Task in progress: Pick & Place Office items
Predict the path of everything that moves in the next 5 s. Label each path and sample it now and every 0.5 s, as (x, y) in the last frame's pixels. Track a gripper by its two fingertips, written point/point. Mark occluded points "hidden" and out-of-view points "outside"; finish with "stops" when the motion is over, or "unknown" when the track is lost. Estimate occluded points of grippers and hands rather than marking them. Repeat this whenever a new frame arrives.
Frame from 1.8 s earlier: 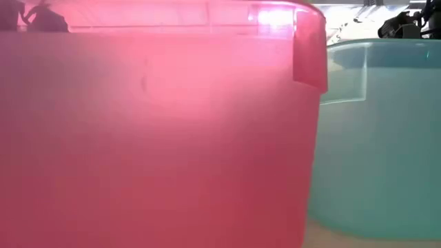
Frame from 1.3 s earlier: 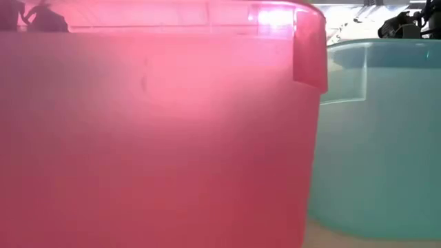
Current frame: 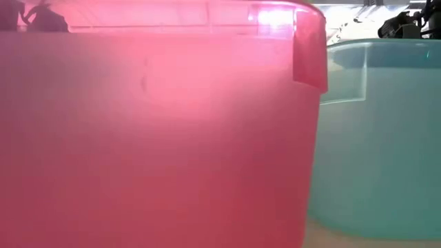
left gripper: (96, 62)/(86, 62) (106, 55)/(80, 55) (117, 54)/(78, 54) (132, 81)/(90, 81) (161, 106)/(119, 107) (194, 131)/(152, 134) (204, 145)/(167, 148) (199, 150)/(171, 153) (195, 156)/(174, 158) (193, 157)/(177, 158) (193, 153)/(179, 155)

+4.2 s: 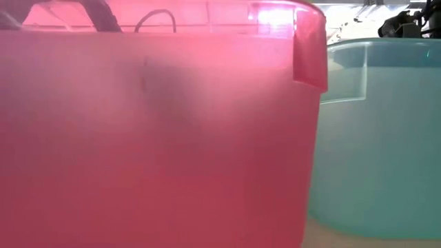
left gripper: (193, 158)/(176, 160) (193, 155)/(178, 157) (192, 139)/(178, 140) (181, 84)/(167, 86) (154, 40)/(147, 40) (126, 21)/(121, 21) (83, 28)/(76, 26) (31, 42)/(21, 40) (23, 39)/(7, 37) (33, 26)/(4, 23) (76, 27)/(42, 15)

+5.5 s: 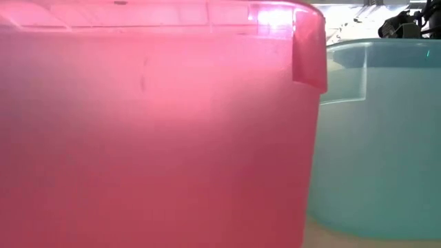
left gripper: outside (162, 45)/(103, 45) (143, 70)/(97, 70) (122, 94)/(81, 94) (112, 103)/(71, 103) (110, 104)/(69, 104) (110, 107)/(69, 107) stops
right gripper: (332, 58)/(340, 61) (332, 58)/(340, 61) (332, 58)/(340, 61) (331, 50)/(340, 52) (331, 39)/(342, 40) (320, 48)/(338, 50) (289, 86)/(320, 90) (265, 119)/(296, 122) (245, 146)/(274, 149) (249, 152)/(265, 154) (252, 148)/(263, 150)

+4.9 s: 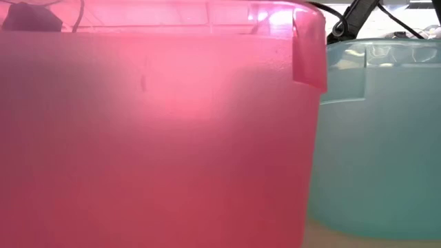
left gripper: (110, 109)/(69, 109) (110, 109)/(69, 109) (110, 109)/(69, 109) (138, 101)/(99, 103) (214, 76)/(176, 79) (262, 76)/(231, 79) (265, 83)/(238, 86) (263, 88)/(240, 91) (259, 92)/(244, 94) stops
right gripper: (252, 152)/(262, 154) (255, 134)/(265, 136) (275, 109)/(285, 111) (274, 87)/(285, 89) (265, 72)/(276, 74) (262, 69)/(272, 71) (262, 69)/(272, 71) (262, 69)/(272, 71) (262, 69)/(272, 71) (259, 69)/(275, 71) (255, 69)/(279, 71)

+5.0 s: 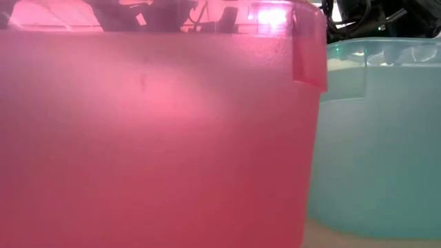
left gripper: (256, 93)/(247, 94) (256, 93)/(247, 94) (245, 72)/(234, 74) (231, 33)/(220, 33) (157, 38)/(145, 38) (84, 44)/(70, 44) (45, 48)/(31, 48) (33, 60)/(17, 60) (48, 59)/(23, 60) (70, 56)/(34, 58) (92, 52)/(46, 56)
right gripper: (255, 69)/(279, 71) (252, 69)/(279, 71) (272, 59)/(300, 62) (303, 55)/(327, 55) (306, 49)/(327, 49) (309, 44)/(327, 43) (310, 43)/(327, 41) (310, 43)/(327, 41) (308, 42)/(325, 41) (306, 42)/(323, 41) (304, 41)/(321, 40)

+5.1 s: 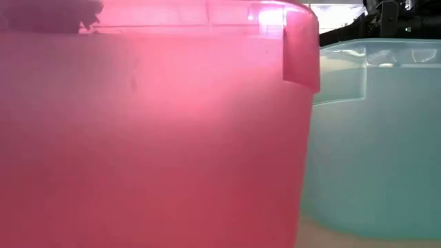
left gripper: (96, 52)/(48, 55) (129, 67)/(84, 71) (162, 83)/(120, 86) (164, 98)/(123, 102) (158, 114)/(117, 117) (158, 114)/(117, 117) (158, 114)/(117, 117) (158, 114)/(117, 117) (158, 114)/(117, 117) (158, 108)/(117, 112) (189, 74)/(147, 77)
right gripper: (303, 41)/(320, 40) (308, 51)/(328, 52) (313, 60)/(336, 63) (294, 80)/(321, 84) (269, 103)/(300, 107) (254, 143)/(281, 146) (263, 149)/(276, 152) (265, 138)/(276, 140) (265, 121)/(276, 123) (276, 103)/(287, 105) (285, 89)/(295, 91)

